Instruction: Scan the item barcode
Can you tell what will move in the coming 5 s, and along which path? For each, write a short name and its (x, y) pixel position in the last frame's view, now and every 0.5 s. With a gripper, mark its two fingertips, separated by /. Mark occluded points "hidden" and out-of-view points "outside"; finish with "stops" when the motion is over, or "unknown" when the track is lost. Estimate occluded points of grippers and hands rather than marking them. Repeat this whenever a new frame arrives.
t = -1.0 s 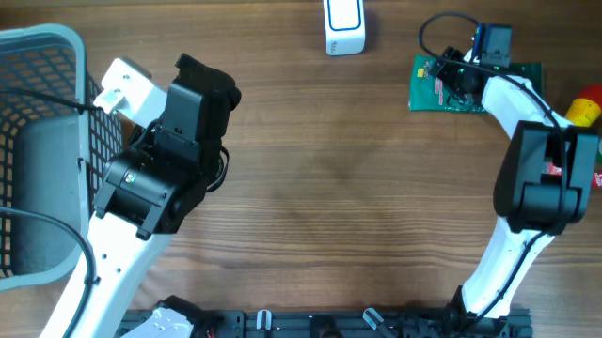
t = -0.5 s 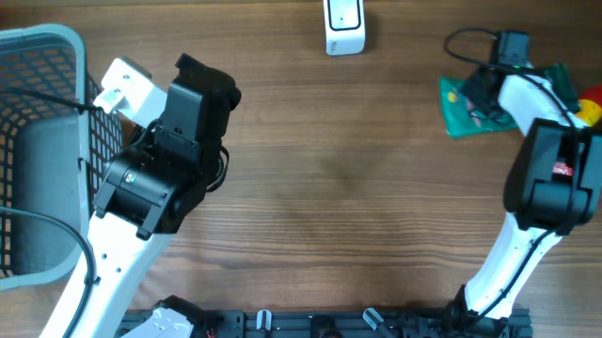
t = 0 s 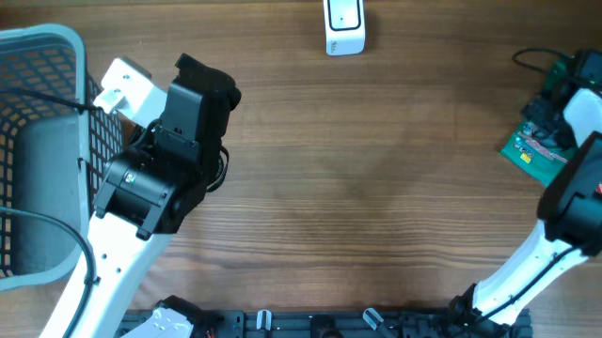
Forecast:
robot's left gripper: (153, 110)/(188, 61) (153, 110)/(188, 61) (153, 110)/(188, 61) (153, 110)/(188, 61) (153, 110)/(188, 61) (152, 110)/(188, 61) (152, 110)/(188, 61) (152, 110)/(188, 61) (152, 110)/(188, 61) (154, 80)/(188, 31) (155, 96)/(213, 97)
robot's right gripper: (536, 113)/(564, 136) (534, 50)/(573, 83) (503, 120)/(543, 150) (505, 127)/(553, 152) (472, 166)/(533, 158) (445, 167)/(497, 160) (438, 172)/(485, 172) stops

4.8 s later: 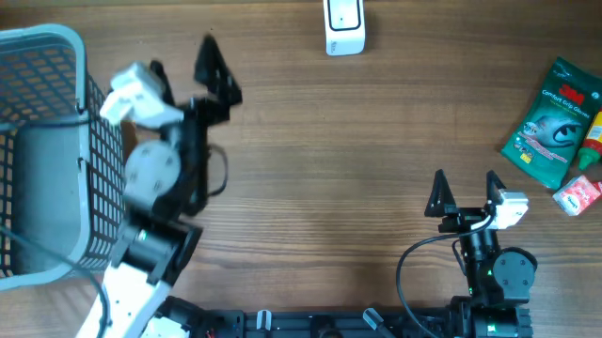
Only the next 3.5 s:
robot's left gripper: (157, 65)/(210, 48) (154, 151)/(206, 155) (149, 177)/(194, 168) (151, 182)/(200, 176) stops

